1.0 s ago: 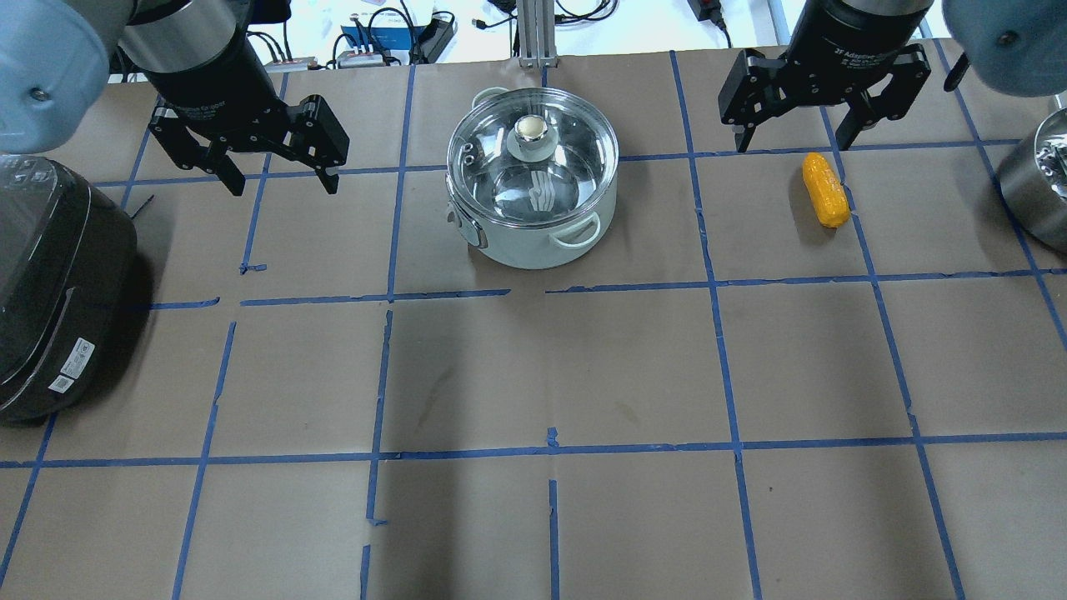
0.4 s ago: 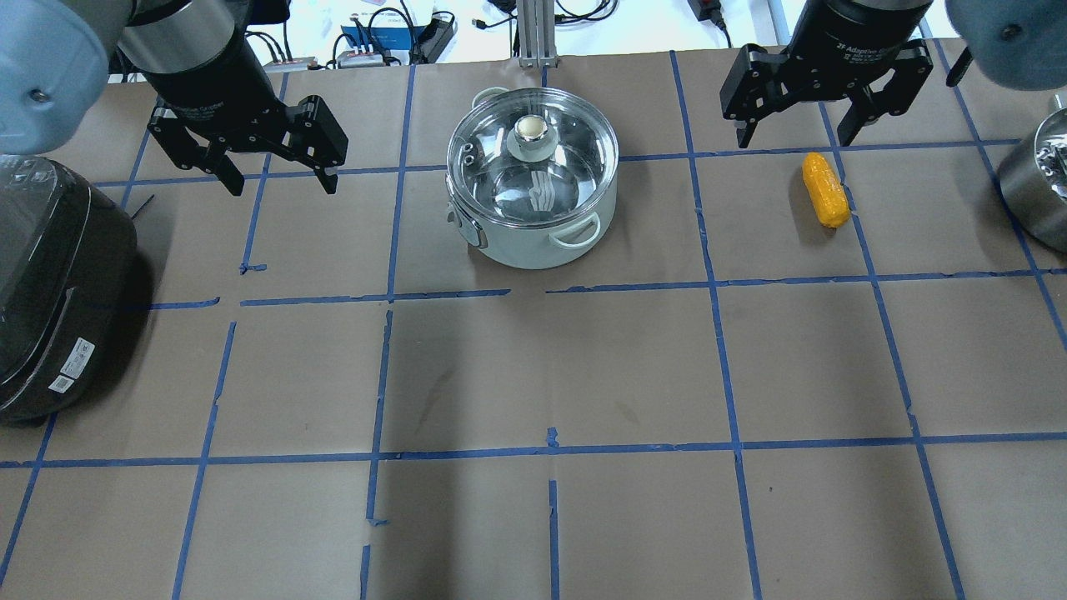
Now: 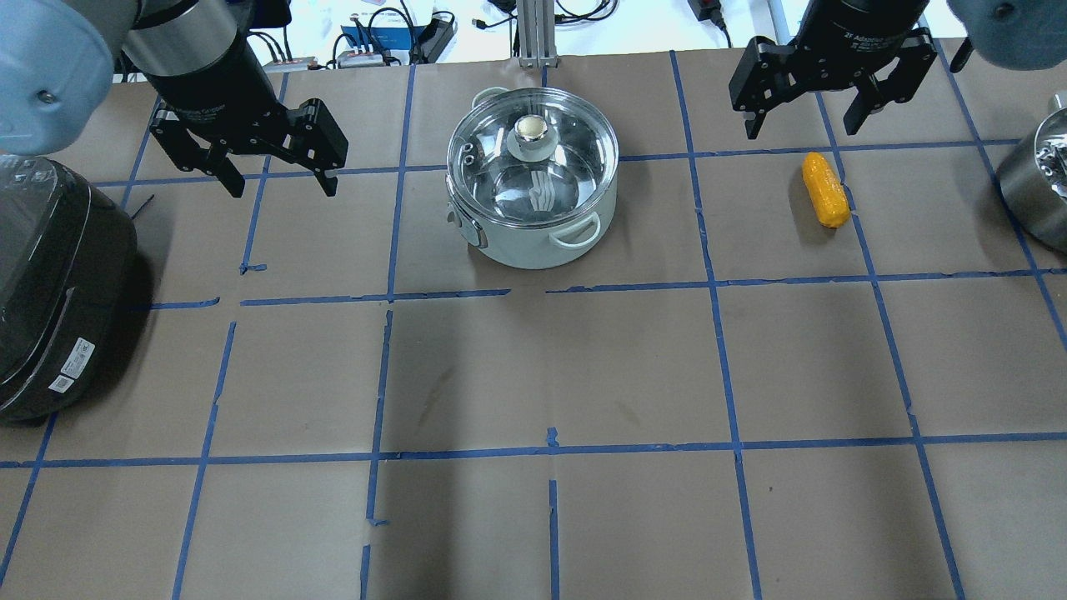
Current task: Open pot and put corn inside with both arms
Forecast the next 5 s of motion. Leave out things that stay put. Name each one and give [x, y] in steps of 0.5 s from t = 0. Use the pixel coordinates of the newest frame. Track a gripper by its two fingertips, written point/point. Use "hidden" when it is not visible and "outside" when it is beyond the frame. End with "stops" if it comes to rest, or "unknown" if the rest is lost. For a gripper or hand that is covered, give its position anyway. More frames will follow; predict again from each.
glass pot lid: [532, 155] [532, 155] [532, 155] [532, 155] [532, 155] [533, 156] [532, 157] [490, 139] [400, 122] [344, 131] [301, 182]
yellow corn cob: [824, 190] [824, 190] [824, 190] [824, 190] [827, 189] [838, 182] [847, 154] [732, 110] [619, 109] [556, 131] [537, 174]
robot's left gripper: [247, 191]/[332, 190] [303, 151]/[381, 146] [446, 100]/[513, 93] [488, 113]/[551, 100] [499, 126]/[557, 113] [513, 135]/[553, 124] [515, 133]/[548, 125] [472, 109]/[509, 100] [356, 91]/[392, 84] [283, 112]/[317, 107] [276, 158]/[306, 154]
robot's right gripper: [753, 131]/[844, 128] [782, 156]/[861, 152] [785, 161]/[850, 160] [796, 177]/[850, 173] [803, 190]/[845, 187] [822, 179]/[847, 177] [814, 130]/[843, 128] [720, 101]/[750, 98] [585, 107]/[613, 106] [530, 145]/[555, 144] [527, 170]/[551, 167]

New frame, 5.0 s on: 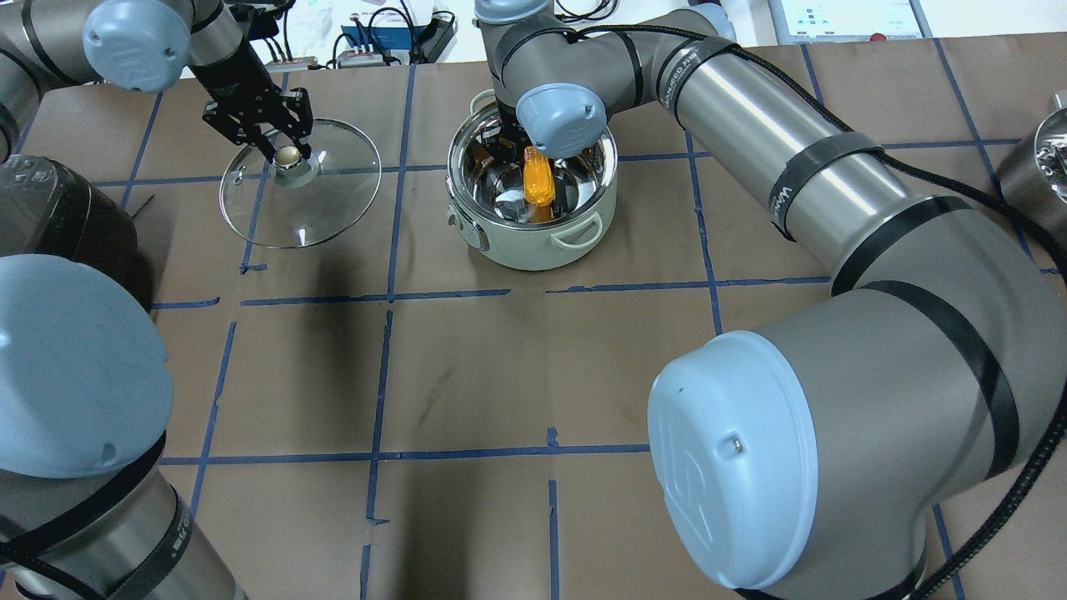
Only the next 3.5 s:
glass pot lid: [300, 183] [310, 202] [313, 206] [322, 217] stops
robot's left gripper: [277, 159]/[307, 155] [289, 180]/[317, 176] [283, 180]/[320, 175] [228, 157]/[291, 152] [205, 152]/[283, 147] [242, 149]/[324, 151] [239, 136]/[322, 135] [237, 135]/[321, 130]
robot's right gripper: [527, 170]/[551, 167] [514, 155]/[568, 146] [563, 135]/[638, 125] [670, 127]/[757, 121] [707, 156]/[794, 154] [708, 150]/[798, 148] stops

